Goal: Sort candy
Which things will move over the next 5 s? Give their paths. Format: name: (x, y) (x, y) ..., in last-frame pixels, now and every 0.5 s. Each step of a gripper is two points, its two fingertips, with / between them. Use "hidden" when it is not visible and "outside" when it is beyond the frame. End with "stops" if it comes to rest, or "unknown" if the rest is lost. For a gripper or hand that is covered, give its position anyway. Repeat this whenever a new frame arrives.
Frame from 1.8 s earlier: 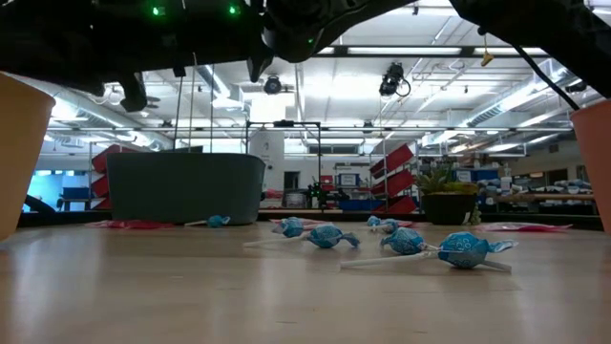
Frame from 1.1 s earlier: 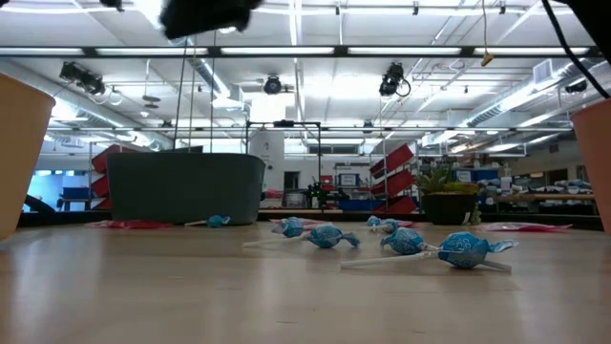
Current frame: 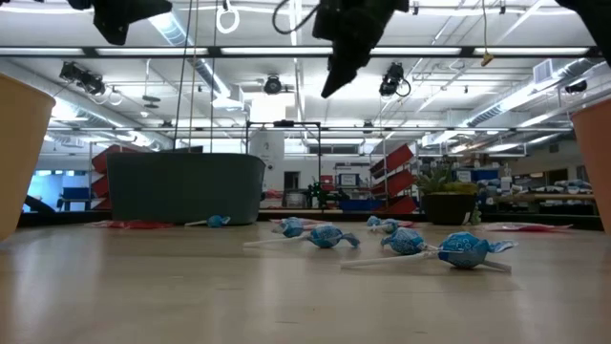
red candy packet: (390, 221) (390, 221) (390, 221) (390, 221) (390, 221) (390, 221) (390, 221) (388, 220) (384, 208) (342, 140) (299, 66)
robot's left gripper: (171, 6)/outside (209, 20)/(212, 5) (235, 64)/(231, 55) (242, 87)/(238, 79) (246, 81)/(244, 74) (246, 82)/(244, 73) (245, 83)/(245, 72) (245, 83)/(245, 72) (246, 83)/(246, 71) (242, 57)/(234, 40) (234, 29)/(218, 11)
robot's right gripper: (325, 87)/(323, 92) (327, 97)/(327, 101) (352, 137)/(355, 139) (373, 152)/(379, 154) (376, 201)/(388, 201) (384, 209)/(397, 206) (386, 221)/(400, 219) (385, 227)/(395, 225) (388, 225)/(389, 225) (349, 149)/(350, 149) (286, 52)/(286, 53)

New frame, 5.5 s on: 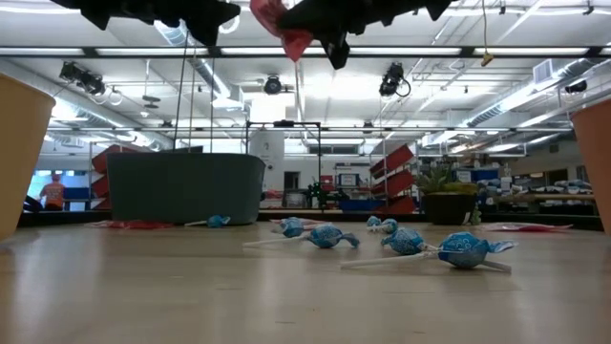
red candy packet: (284, 22) (282, 17) (280, 18) (280, 19) (279, 15) (275, 2) hidden hidden hidden hidden hidden
robot's left gripper: (240, 10)/outside (262, 8)/outside (276, 12)/outside (272, 4)/outside outside outside outside outside stops
robot's right gripper: (278, 25)/(278, 25) (276, 18)/(276, 19) (275, 19)/(275, 20) (275, 19)/(275, 20) (275, 12)/(275, 22) (307, 21)/(304, 44) outside/(312, 24) outside/(308, 20) outside/(306, 19) outside/(302, 11) outside/(302, 9)

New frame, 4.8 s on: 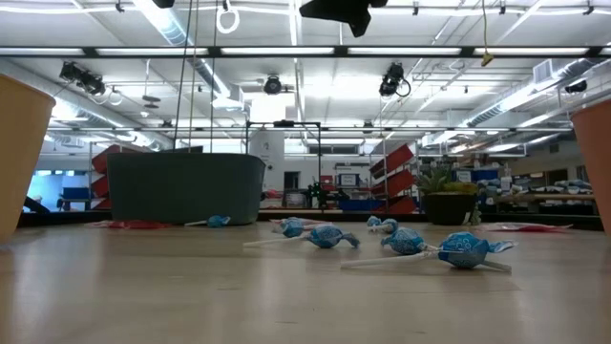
robot's right gripper: outside/(302, 9) outside/(302, 9) outside/(302, 10) outside/(302, 10) outside/(314, 20) (336, 20)/(330, 40) (326, 4)/(321, 27) outside outside outside outside

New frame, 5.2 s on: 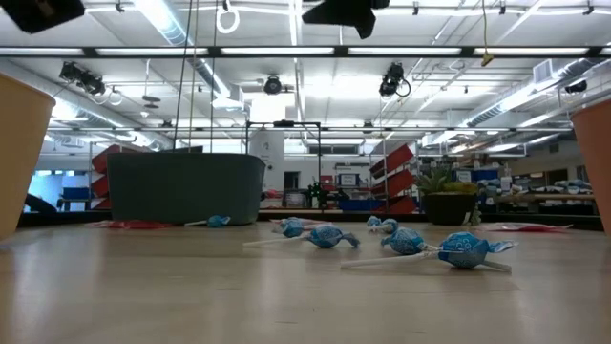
red candy packet: (298, 223) (298, 223) (298, 223) (298, 223) (298, 223) (298, 223) (300, 223) (302, 223) (302, 221) (298, 207) (276, 159)
robot's left gripper: outside outside outside outside outside outside outside outside outside outside (162, 1)/outside
robot's right gripper: outside/(304, 17) (301, 23)/(307, 37) (302, 118)/(314, 128) (291, 163)/(309, 173) (286, 202)/(307, 209) (286, 219)/(306, 217) (294, 226)/(311, 224) (301, 228)/(308, 226) (301, 226)/(305, 226) (296, 212)/(300, 212) (270, 153)/(272, 156)

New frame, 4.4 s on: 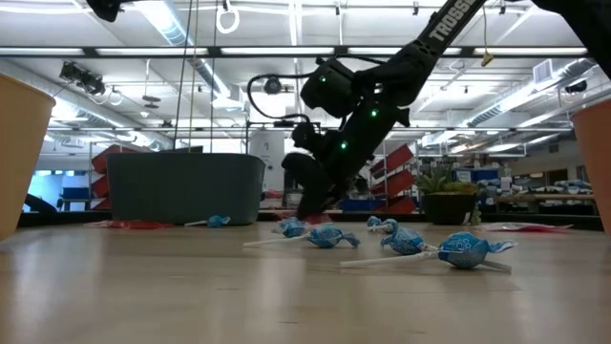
red candy packet: (303, 217) (280, 168) (247, 74) (242, 23) (237, 6) (235, 6) (232, 7) (235, 7) (234, 6) (235, 6) (176, 4)
robot's left gripper: outside outside (159, 14)/(148, 5) outside outside outside outside outside outside outside outside
robot's right gripper: (298, 217)/(302, 216) (276, 172)/(279, 174) (242, 53)/(241, 61) (239, 5)/(236, 15) outside outside/(233, 3) outside outside/(228, 3) outside/(229, 4) outside/(229, 5) outside/(239, 23)

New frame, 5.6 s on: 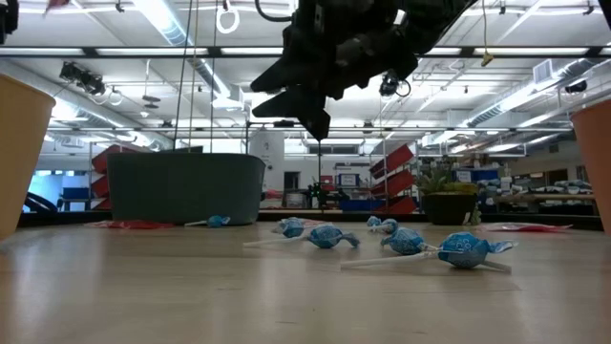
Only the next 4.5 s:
red candy packet: (55, 1) (3, 19) (13, 63) hidden hidden hidden hidden hidden hidden hidden
robot's left gripper: outside outside outside outside (18, 1)/outside (79, 7)/outside (96, 5)/outside (97, 4)/outside stops
robot's right gripper: (253, 88)/(255, 109) (250, 85)/(252, 105) (247, 80)/(249, 100) (246, 87)/(249, 105) (264, 127)/(271, 138) (288, 150)/(297, 157) (286, 154)/(294, 155) (291, 207)/(300, 205) (294, 215)/(304, 216) (296, 215)/(304, 218)

